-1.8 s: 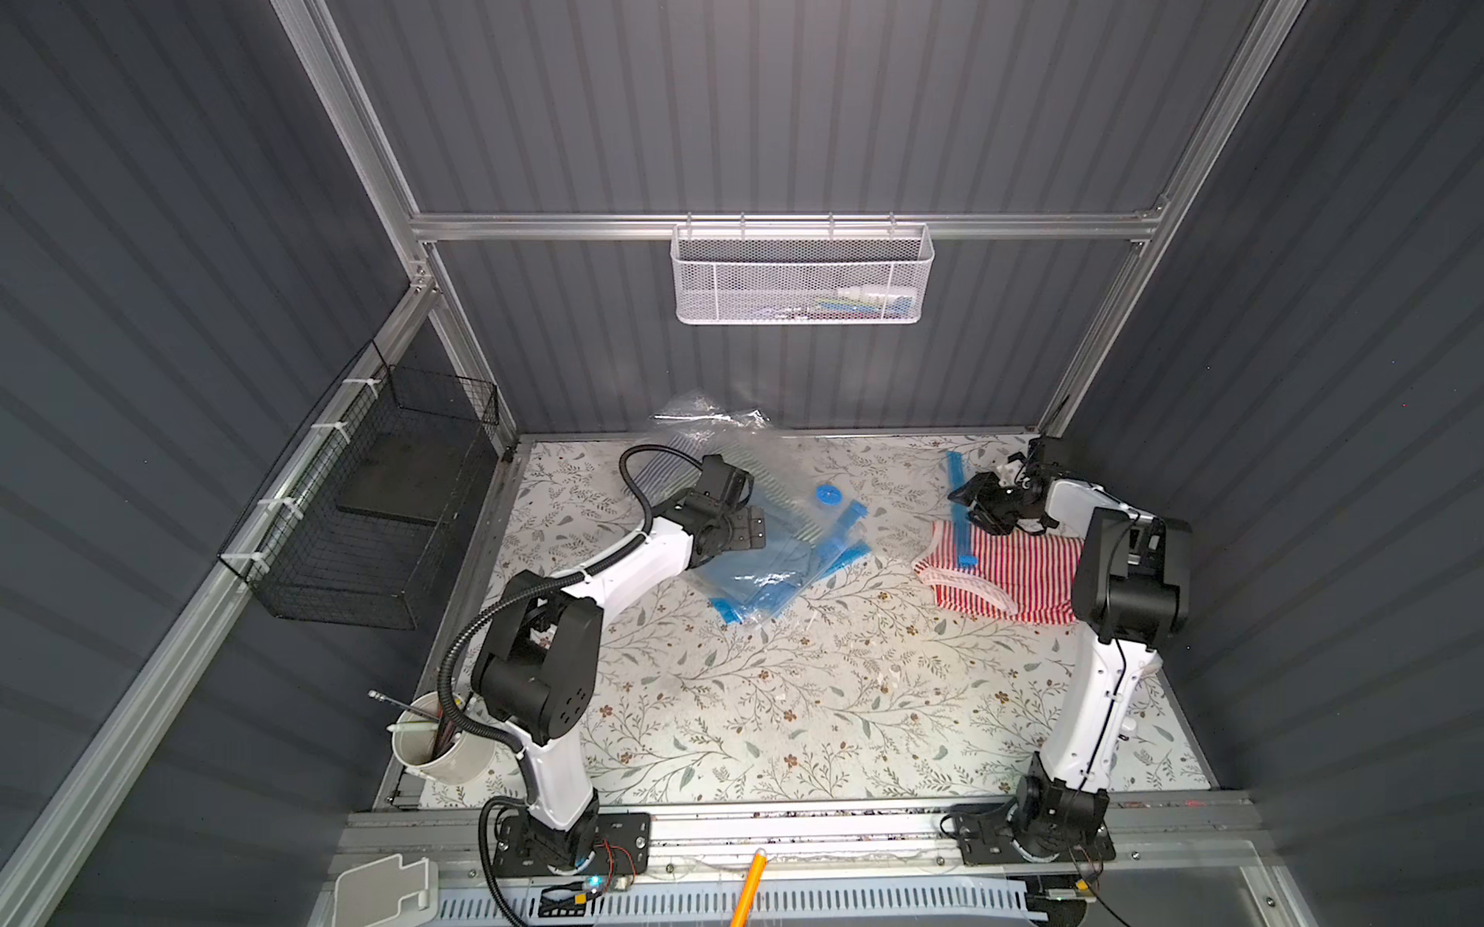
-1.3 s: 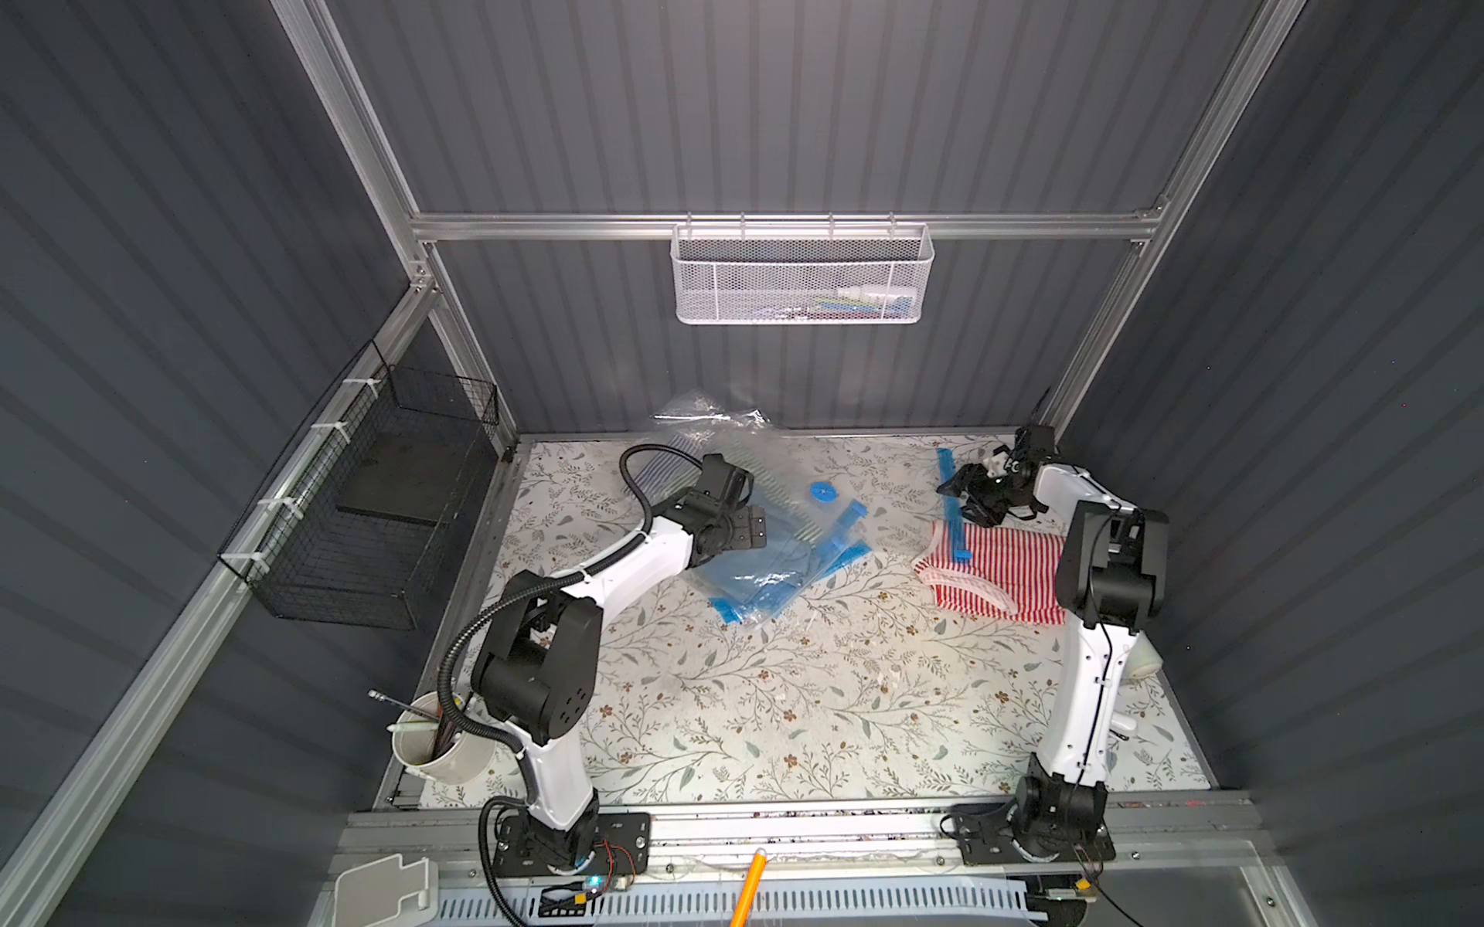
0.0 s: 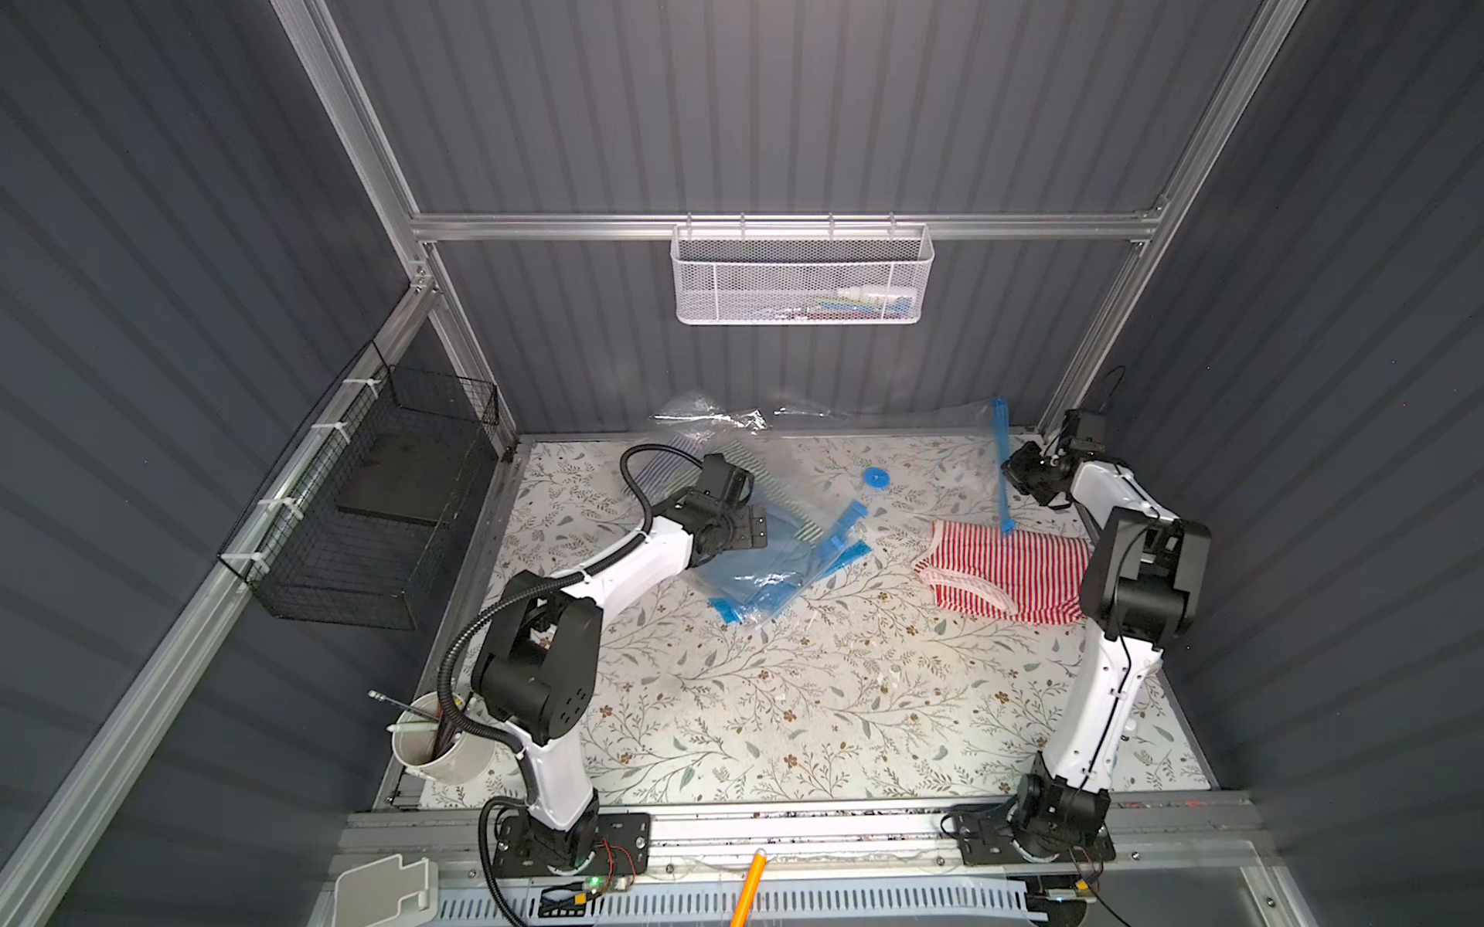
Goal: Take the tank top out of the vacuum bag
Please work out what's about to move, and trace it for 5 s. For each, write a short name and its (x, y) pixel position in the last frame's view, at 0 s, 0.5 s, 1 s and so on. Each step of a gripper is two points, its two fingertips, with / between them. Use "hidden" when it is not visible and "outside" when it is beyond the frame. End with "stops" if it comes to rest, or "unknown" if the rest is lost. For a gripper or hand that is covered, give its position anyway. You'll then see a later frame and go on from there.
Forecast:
clear vacuum bag with blue zip: (907, 470) (946, 463) stops
left gripper: (768, 545)/(768, 519) (765, 547)/(765, 521) (763, 554)/(763, 526) (775, 580)/(783, 550) (788, 606)/(803, 574) (788, 630)/(807, 600) (795, 635)/(814, 603) (788, 628)/(805, 605) (789, 624)/(803, 605) stops
right gripper: (1002, 468)/(1006, 475) (1027, 429)/(1036, 440) (974, 436)/(965, 461) (949, 487)/(954, 520) (924, 538)/(943, 579) (911, 556)/(937, 598) (904, 561)/(930, 600) (904, 563)/(930, 603) (890, 566)/(916, 603) (876, 569)/(901, 603) (859, 568)/(883, 598)

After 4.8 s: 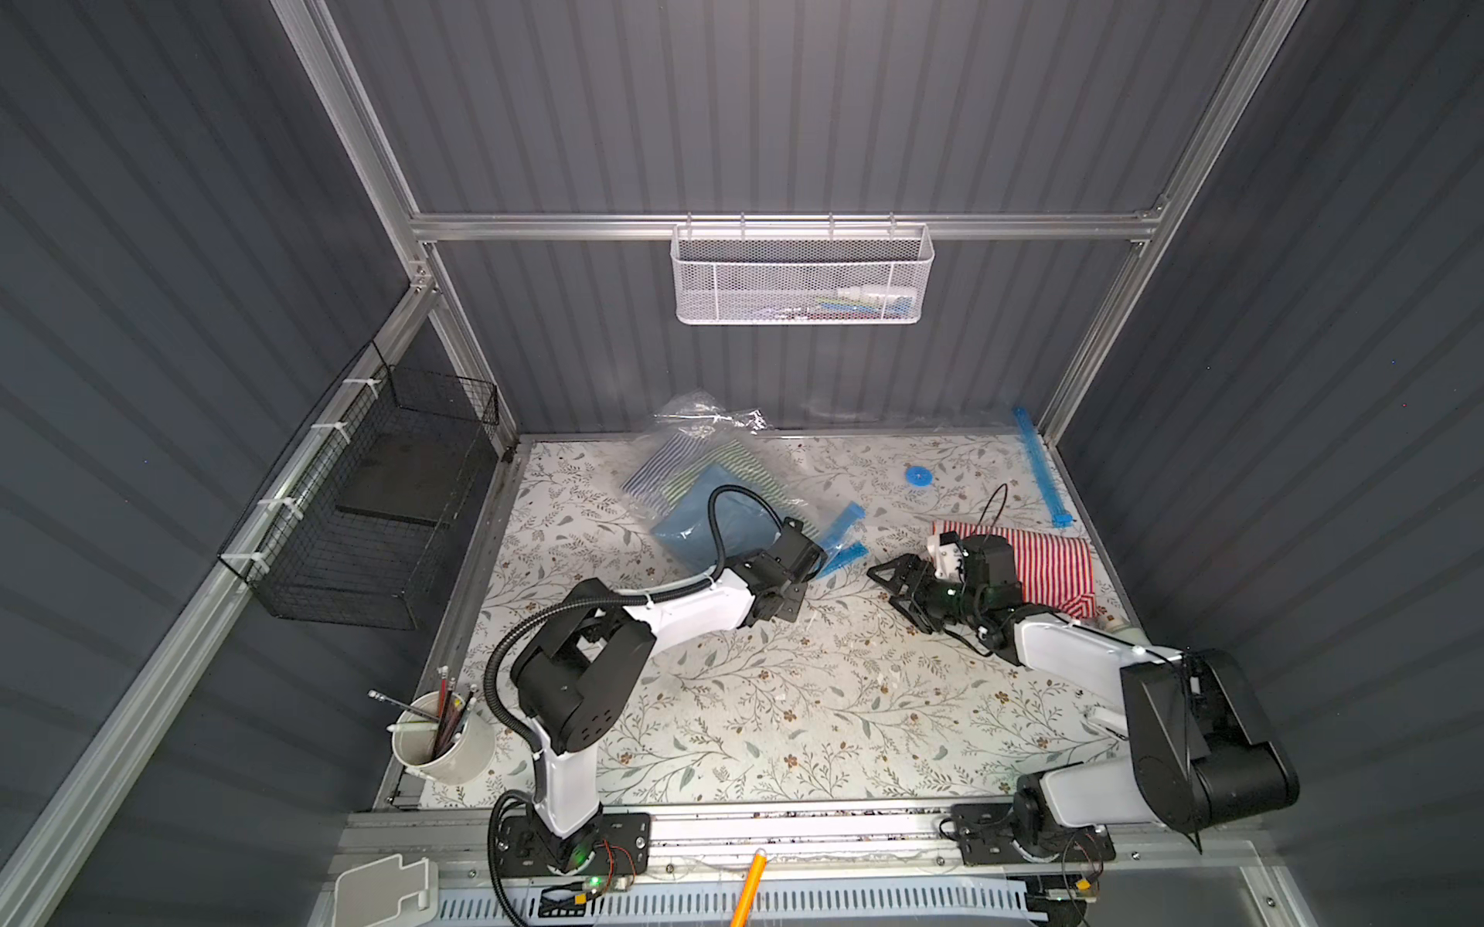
clear vacuum bag with white valve: (744, 524) (747, 526) (749, 529) (751, 533) (751, 535) (751, 535) (750, 535) (750, 535) (752, 538) (753, 545) (755, 552)
plain blue tank top: (733, 528) (735, 532) (738, 536) (740, 540) (740, 542) (740, 542) (738, 542) (739, 542) (743, 545) (752, 552) (760, 559)
left gripper: (791, 619)/(800, 605) (798, 612)/(806, 600) (805, 606)/(812, 595) (805, 603)/(812, 593) (807, 605)/(814, 593) (808, 608)/(815, 595) (809, 608)/(816, 596) (814, 605)/(821, 587) (803, 596)/(811, 576) (764, 581)/(774, 566) (726, 565)/(737, 557)
right gripper: (867, 570)/(893, 603) (847, 565)/(868, 592) (827, 559)/(845, 582) (815, 552)/(831, 576) (811, 556)/(827, 580) (806, 555)/(821, 579) (802, 552)/(813, 573) (805, 553)/(812, 568) (811, 554)/(816, 565) stops

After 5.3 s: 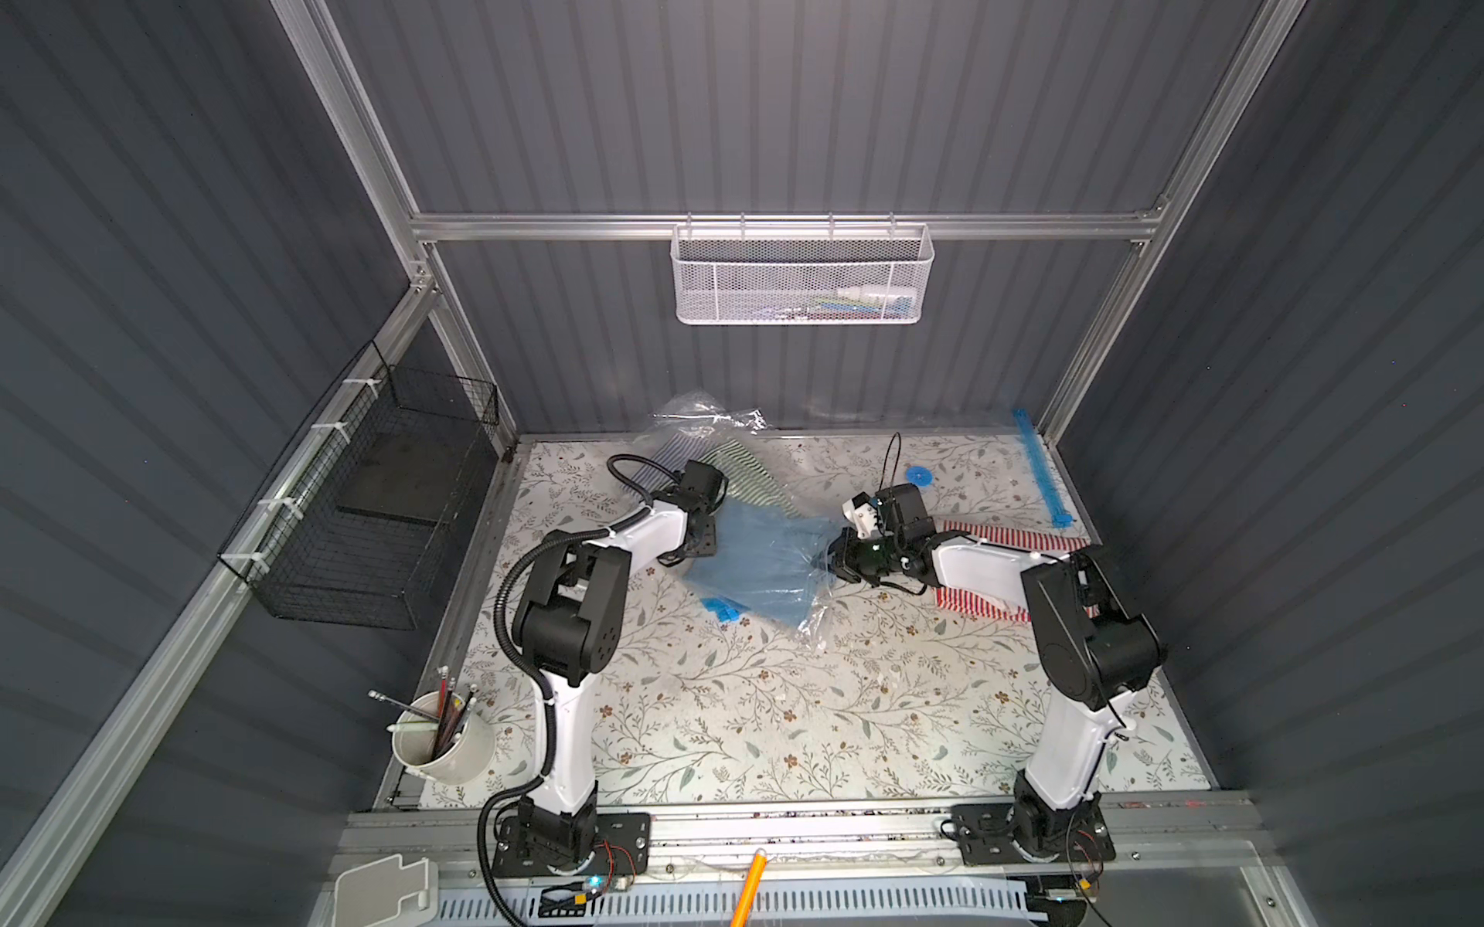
plain blue tank top: (765, 563) (769, 562) (782, 563) (803, 566) (828, 568) (874, 573) (909, 568) (911, 559) (921, 552) (951, 552) (972, 552)
left gripper: (703, 556)/(714, 552) (704, 559)/(715, 554) (695, 559)/(706, 554) (683, 558)/(694, 553) (665, 554)/(677, 549) stops
right gripper: (826, 554)/(830, 563) (828, 555)/(833, 564) (837, 559)/(841, 567) (852, 562)/(856, 569) (879, 554)/(883, 561) (915, 547)/(920, 554) (941, 538)/(946, 545) (937, 528)/(941, 535) (937, 514)/(941, 521) (975, 513)/(979, 520) (1006, 514)/(1011, 521)

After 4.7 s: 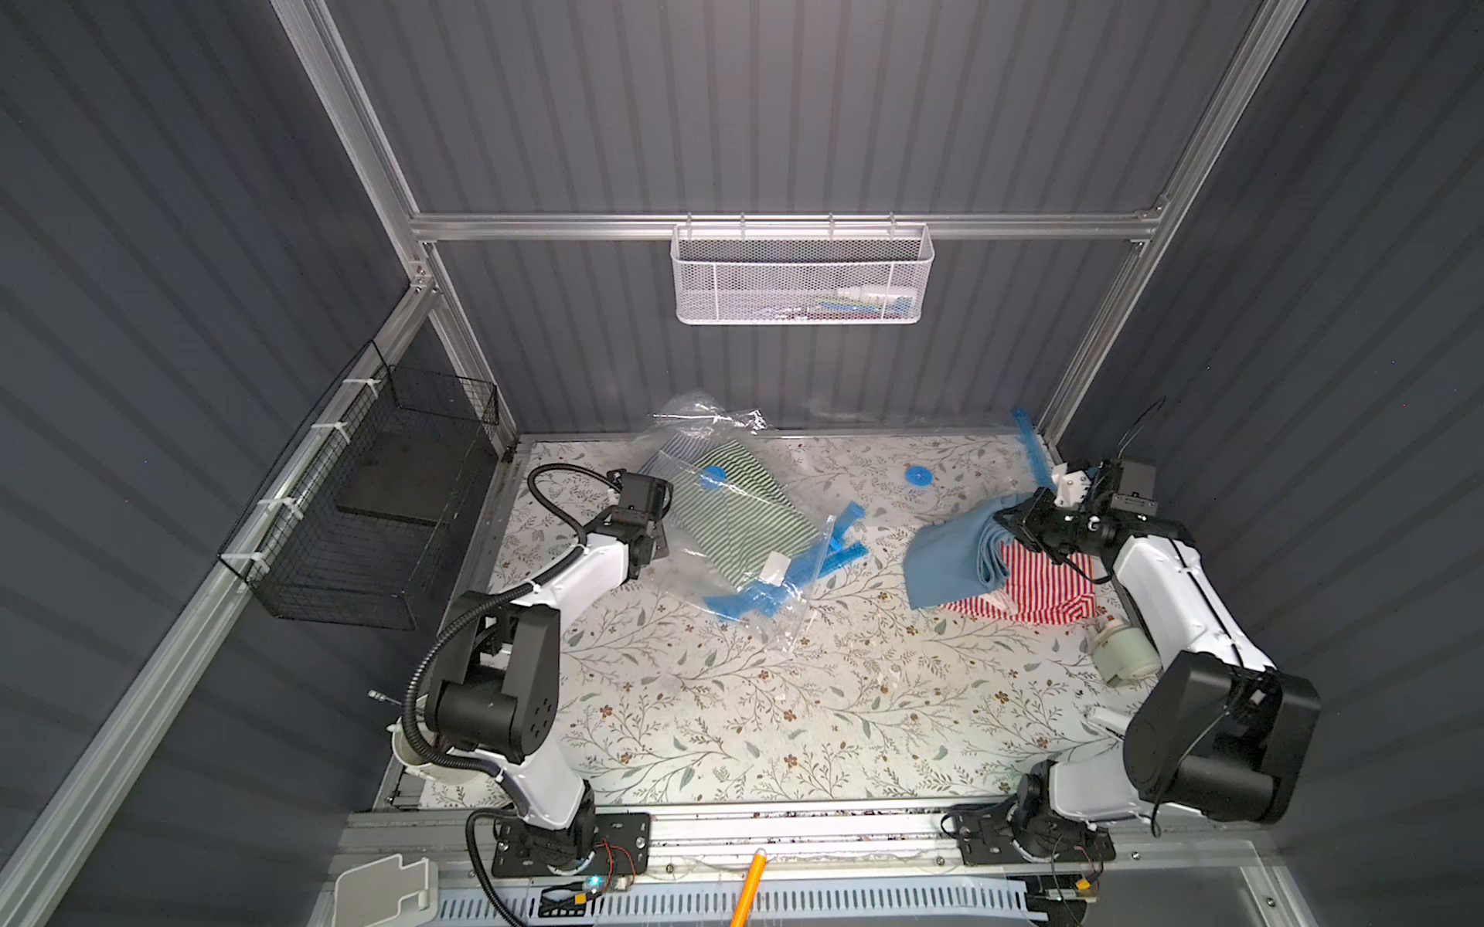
clear vacuum bag with white valve: (735, 535) (736, 535) (738, 535) (740, 535) (749, 541) (764, 550) (773, 557) (774, 563) (801, 562) (881, 474) (926, 464)
plain blue tank top: (965, 552) (981, 556) (1000, 566) (1018, 575) stops
left gripper: (656, 556)/(668, 552) (657, 556)/(668, 552) (658, 556)/(669, 552) (658, 556)/(670, 552) (666, 556)/(676, 550) (681, 555)/(687, 544) (688, 557)/(693, 545) (690, 562)/(693, 548) (705, 559)/(699, 528) stops
right gripper: (992, 512)/(997, 519) (1019, 518)/(1025, 527) (1047, 526)/(1056, 540) (1073, 532)/(1087, 553) (953, 514)/(981, 541) (881, 536)/(916, 565) (847, 539)/(883, 566) (847, 549)/(863, 562) (876, 529)/(881, 536) (962, 445)/(966, 452) (1005, 436)/(1010, 443)

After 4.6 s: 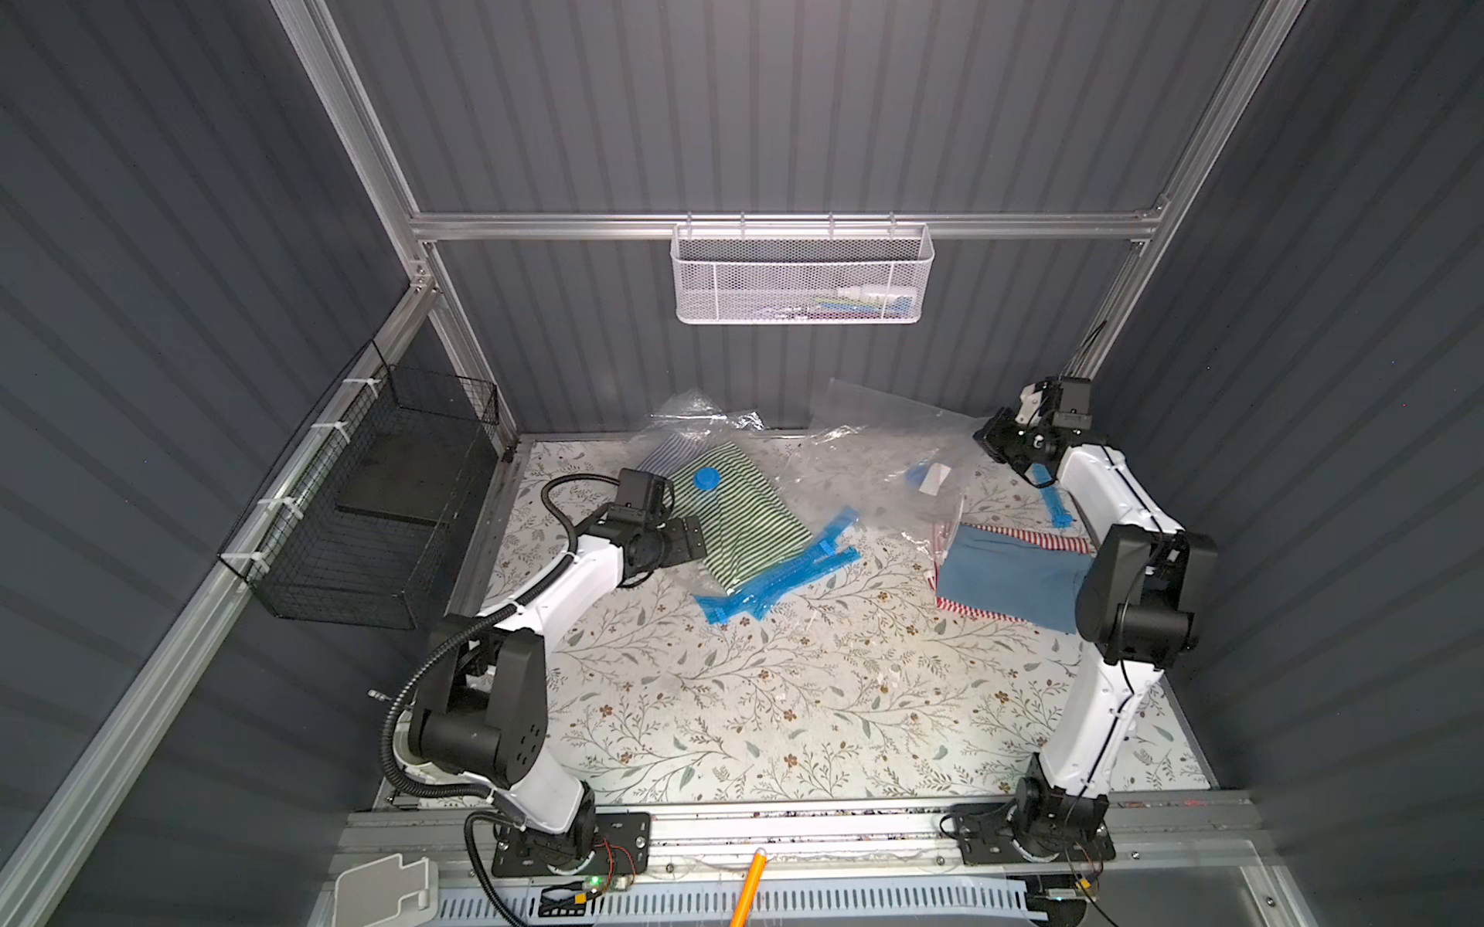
clear vacuum bag with white valve: (893, 461) (931, 464) (953, 464) (947, 472) stops
left gripper: (705, 556)/(698, 519) (712, 563)/(706, 526) (726, 576)/(723, 537) (730, 582)/(728, 542) (730, 580)/(728, 540) (730, 579)/(728, 540) (739, 585)/(739, 545) (746, 597)/(753, 560) (752, 610)/(768, 578) (757, 616)/(776, 590) (761, 609)/(776, 588)
right gripper: (974, 433)/(979, 440) (1010, 437)/(1015, 444) (1025, 422)/(1031, 431) (1018, 430)/(1010, 454) (992, 502)/(1015, 528) (997, 497)/(1011, 514) (999, 480)/(1024, 503) (980, 502)/(1008, 532) (953, 539)/(981, 575) (936, 561)/(963, 600) (933, 562)/(961, 600)

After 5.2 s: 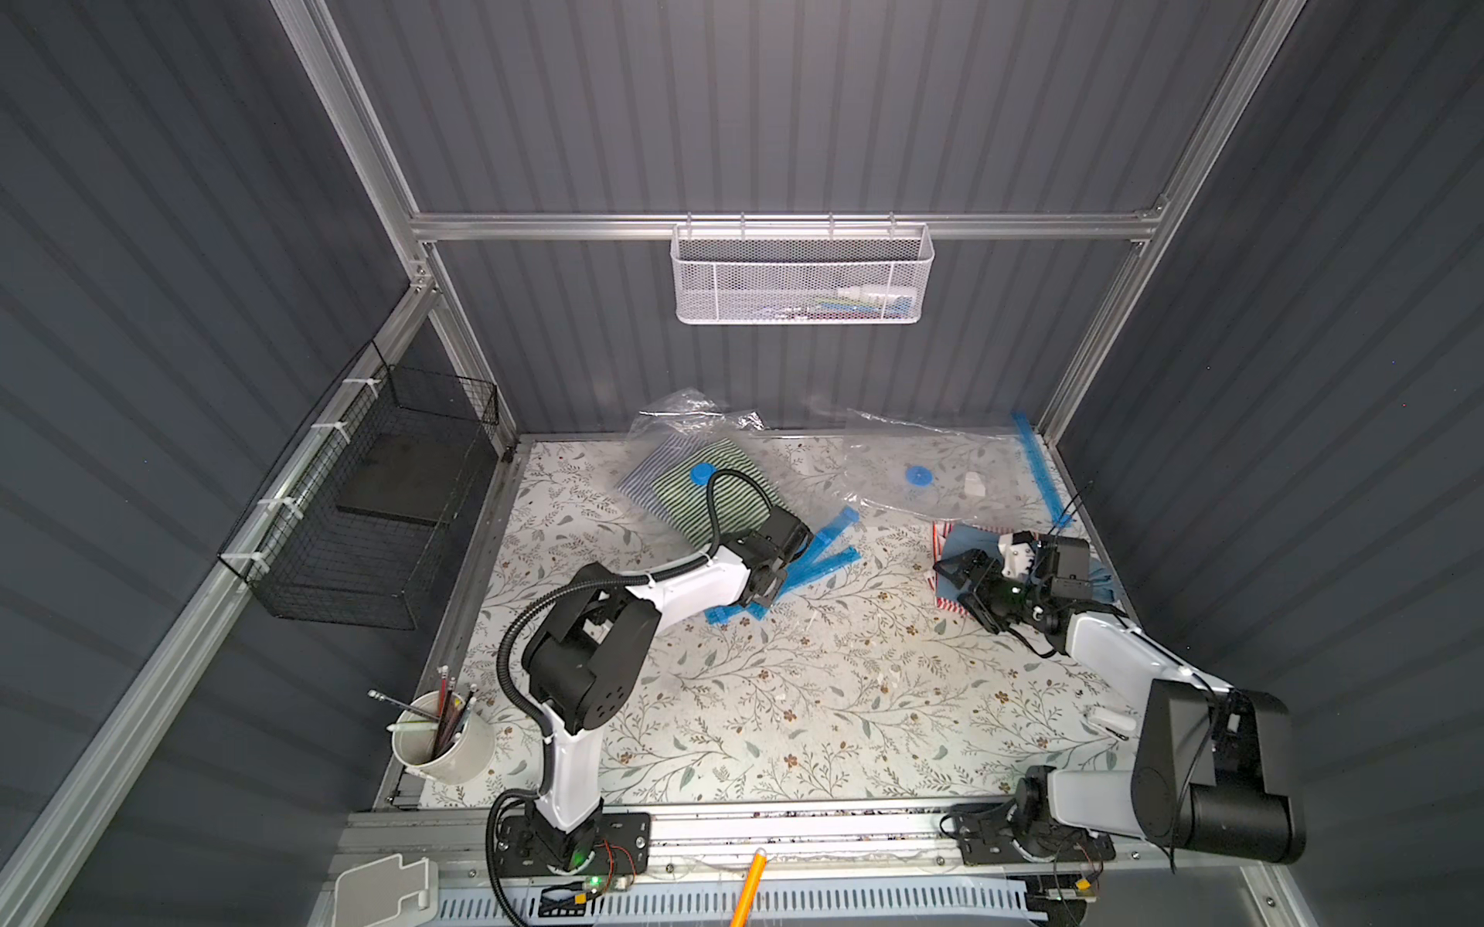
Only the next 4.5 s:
vacuum bag with green striped garment: (733, 510) (733, 510) (733, 510) (733, 510) (733, 510) (733, 510) (734, 515) (749, 529) (757, 535) (763, 538)
left gripper: (763, 605)/(777, 586) (767, 601)/(780, 583) (775, 592)/(787, 576) (779, 589)/(791, 572) (779, 589)/(791, 572) (780, 588)/(791, 575) (795, 582)/(804, 573) (824, 593)/(833, 581) (832, 587)/(839, 575) (835, 579)/(842, 568)
right gripper: (932, 563)/(960, 600) (932, 563)/(960, 600) (932, 563)/(960, 600) (932, 563)/(960, 600) (930, 563)/(958, 600) (930, 563)/(958, 600) (897, 563)/(925, 598) (859, 567)/(882, 595) (847, 561)/(865, 582) (842, 568)/(856, 582)

